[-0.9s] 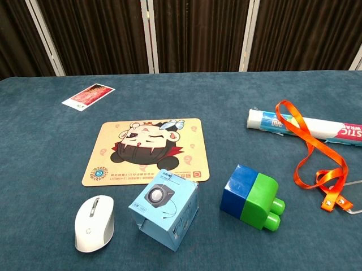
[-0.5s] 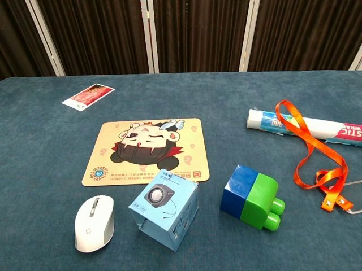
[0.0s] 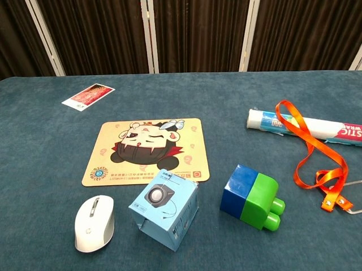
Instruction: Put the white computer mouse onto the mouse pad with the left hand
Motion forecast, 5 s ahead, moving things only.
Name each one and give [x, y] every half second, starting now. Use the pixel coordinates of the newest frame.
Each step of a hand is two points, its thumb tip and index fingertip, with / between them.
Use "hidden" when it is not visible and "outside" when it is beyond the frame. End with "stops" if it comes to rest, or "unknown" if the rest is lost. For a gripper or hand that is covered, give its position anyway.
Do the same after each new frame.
white computer mouse: [94, 224] [94, 224] [94, 224] [94, 224] [94, 224] [97, 223] [98, 214] [102, 169] [131, 147] [145, 145] [153, 144]
left robot hand: outside outside [6, 186]/[72, 145] [33, 211]/[99, 184] [55, 221]/[119, 197] [73, 226]/[120, 211] [77, 218]/[118, 205] [83, 174]/[120, 162] [115, 149]/[147, 142] [131, 145]/[159, 138] [139, 142]/[167, 137]

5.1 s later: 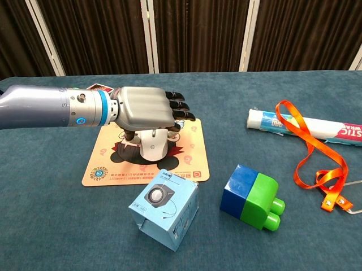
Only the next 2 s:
left robot hand: [140, 142]/[168, 137] [131, 136]/[171, 126] [96, 123]/[150, 95] [6, 95]/[51, 52] outside

